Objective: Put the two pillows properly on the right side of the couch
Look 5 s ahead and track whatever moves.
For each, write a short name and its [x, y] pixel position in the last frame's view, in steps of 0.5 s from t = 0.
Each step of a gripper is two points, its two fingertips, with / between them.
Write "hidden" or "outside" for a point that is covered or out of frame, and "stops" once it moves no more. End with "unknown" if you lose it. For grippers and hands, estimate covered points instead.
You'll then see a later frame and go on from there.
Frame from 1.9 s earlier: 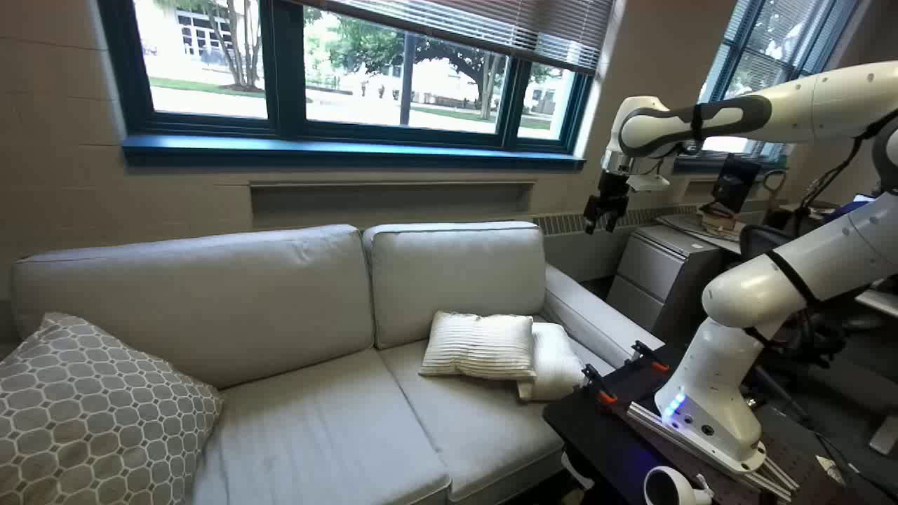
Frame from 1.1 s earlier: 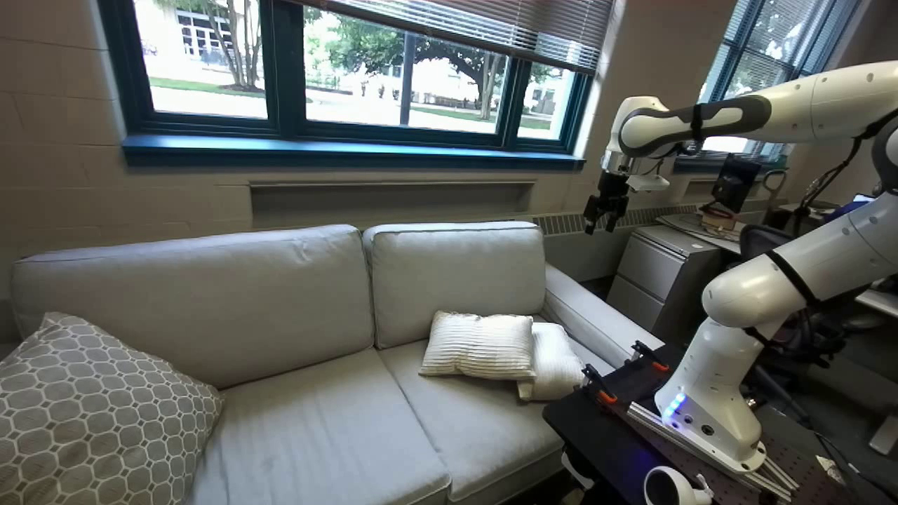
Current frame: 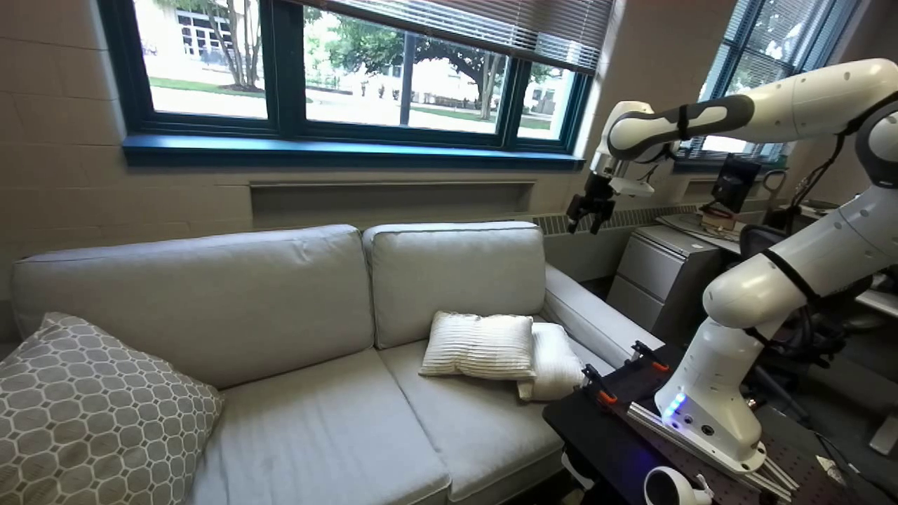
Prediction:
gripper: [593, 233]/[573, 232] [541, 236]/[518, 228] [542, 256]/[520, 246] [547, 264]/[525, 254] [545, 267]/[523, 257] [559, 292]/[535, 289] [578, 303]/[555, 301] [576, 303]/[552, 301] [568, 319]/[545, 318] [557, 333]/[537, 326] [559, 336]/[541, 325]

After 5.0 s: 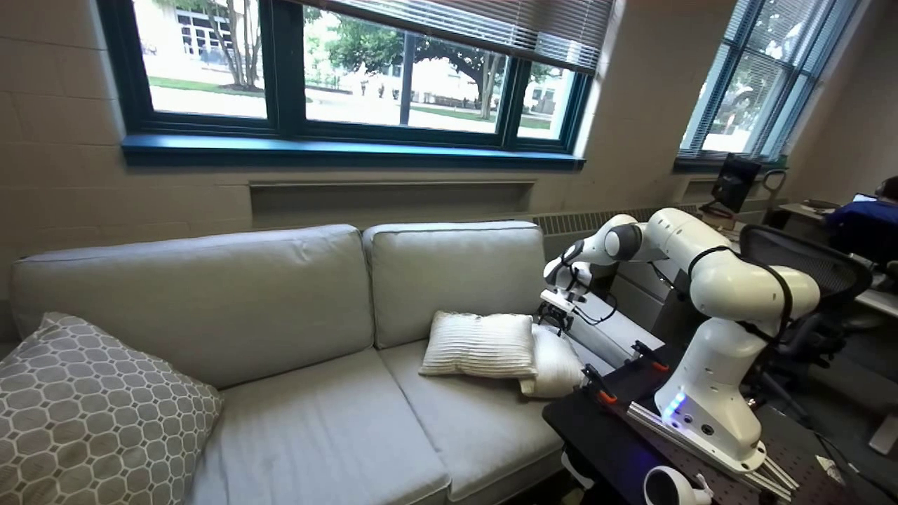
gripper: [559, 336]/[541, 325] [556, 336]/[540, 326] [550, 333]/[532, 323] [546, 333]/[535, 327] [540, 331]/[539, 331] [543, 332]/[537, 330] [552, 338]/[540, 333] [564, 343]/[544, 335] [557, 346]/[540, 336] [563, 352]/[549, 341] [551, 339]/[544, 333]

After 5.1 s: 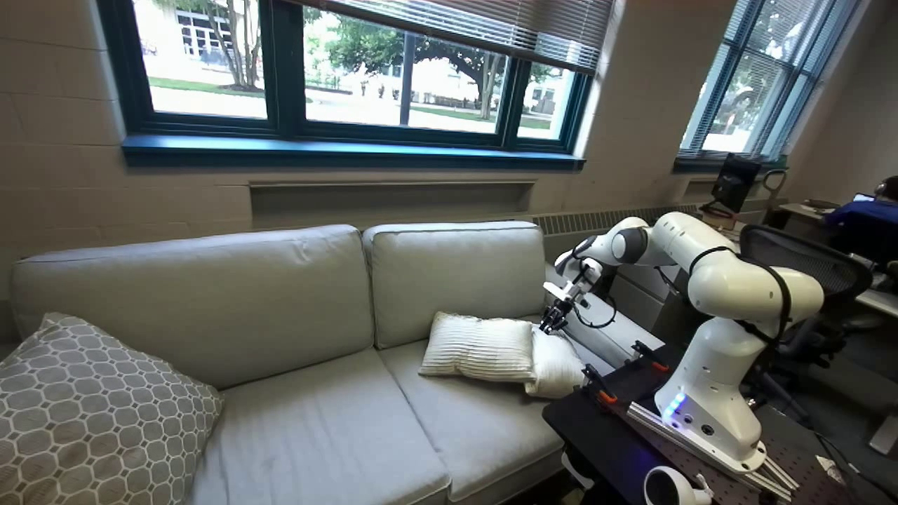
gripper: [547, 335]/[542, 331] [538, 326]/[537, 325] [515, 303]/[503, 297] [540, 313]/[518, 312] [540, 320]/[520, 315] [544, 321]/[530, 311] [546, 334]/[535, 326] [543, 338]/[531, 333] [549, 339]/[539, 335] [545, 336]/[533, 332] [539, 340]/[530, 337]

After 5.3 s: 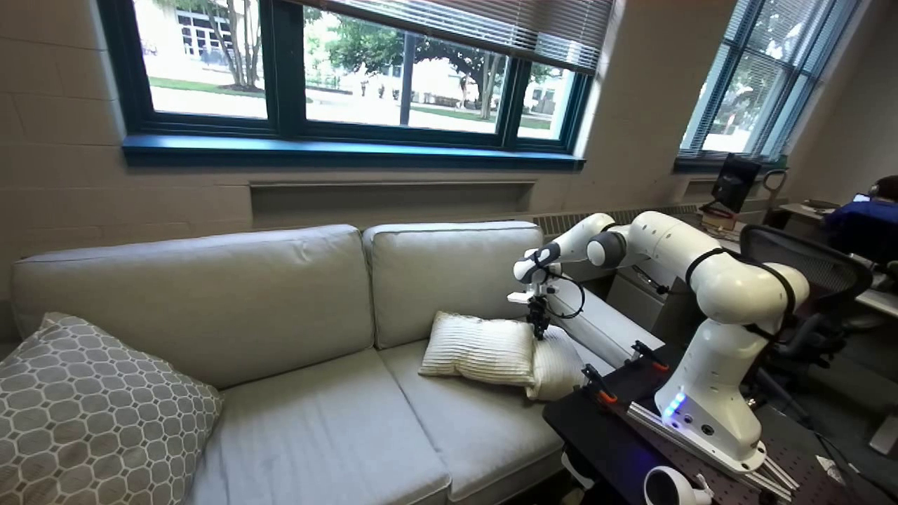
plain white pillow: [550, 362] [555, 353] [581, 349] [587, 349] [573, 349] [558, 349] stops
gripper: [542, 339]/[538, 338] [554, 333]/[553, 332] [591, 336]/[590, 336] [622, 357]/[621, 357] [587, 339]/[585, 337] [565, 327]/[562, 325] [540, 310]/[534, 305] [514, 295]/[507, 286] [525, 309]/[511, 304] [551, 312]/[536, 312] [555, 307]/[538, 308]

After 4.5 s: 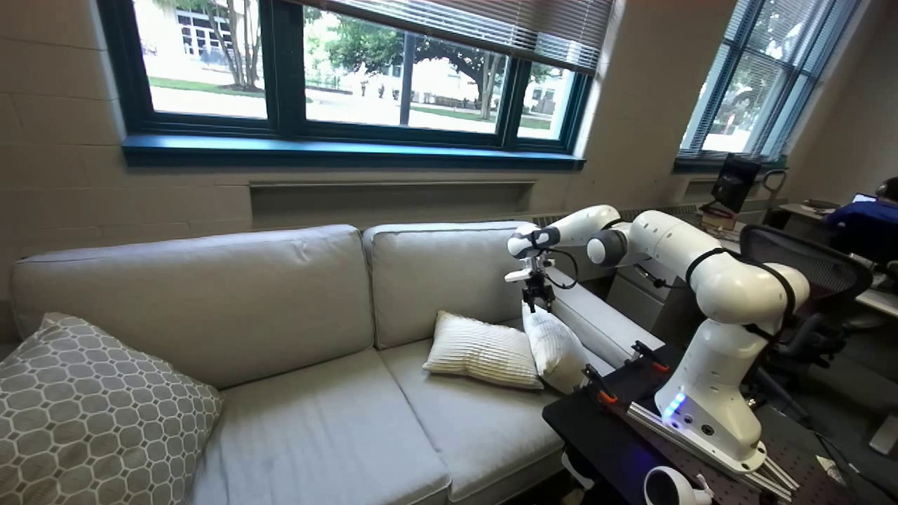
gripper: [551, 311]/[535, 312] [555, 308]/[538, 308] [540, 297]/[521, 295] [524, 301]/[506, 295] [534, 306]/[516, 300] [536, 302]/[517, 296] [535, 300]/[516, 295] [541, 310]/[523, 306] [546, 318]/[527, 317] [551, 322]/[531, 322] [547, 322]/[537, 322]

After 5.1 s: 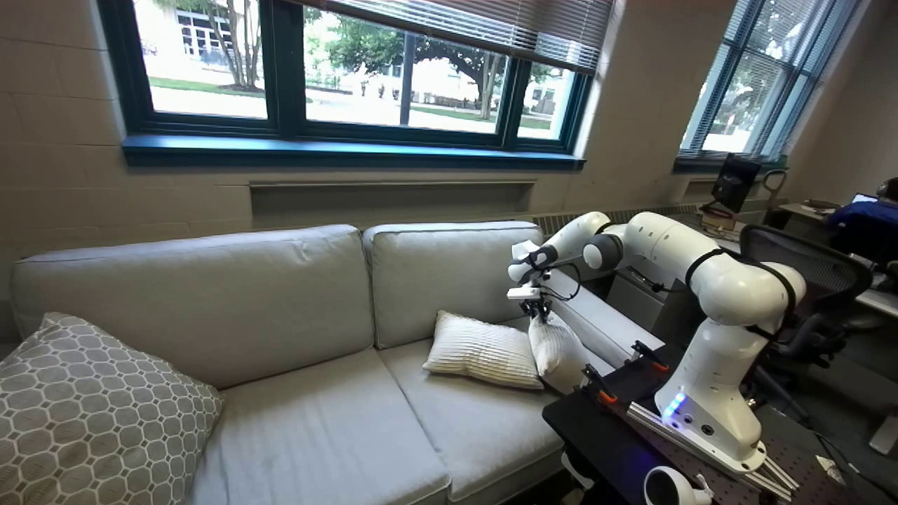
plain white pillow: [558, 351] [554, 339] [550, 327] [550, 315] [562, 304] [571, 312] [572, 296] [572, 281] [572, 281] [574, 279] [574, 268]
gripper: [546, 322]/[537, 322] [538, 318]/[536, 317] [542, 298]/[541, 297] [561, 277]/[560, 276] [585, 277]/[585, 276] [598, 294]/[598, 294] [597, 287]/[598, 287] [604, 273]/[605, 273] [601, 277]/[602, 278] [605, 278]/[606, 279] [599, 251]/[600, 252]

